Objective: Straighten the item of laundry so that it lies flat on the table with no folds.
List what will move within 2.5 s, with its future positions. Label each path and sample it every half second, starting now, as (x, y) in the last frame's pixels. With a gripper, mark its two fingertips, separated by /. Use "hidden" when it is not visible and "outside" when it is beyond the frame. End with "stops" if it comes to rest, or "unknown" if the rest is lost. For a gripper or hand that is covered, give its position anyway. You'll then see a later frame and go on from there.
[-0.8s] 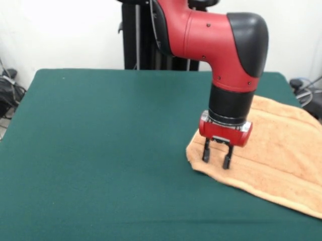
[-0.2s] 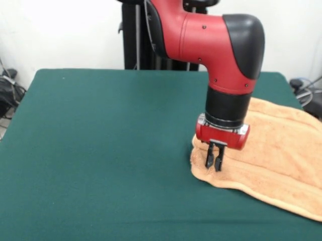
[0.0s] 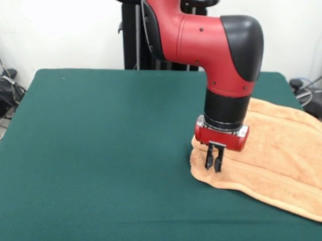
orange towel: (276, 158) (268, 164) (214, 179) (184, 186) stops
gripper: (213, 171)/(213, 171) (203, 180)/(203, 180) (144, 193)/(144, 193) (111, 198)/(104, 196) (121, 202)/(102, 197) (141, 187)/(117, 182)

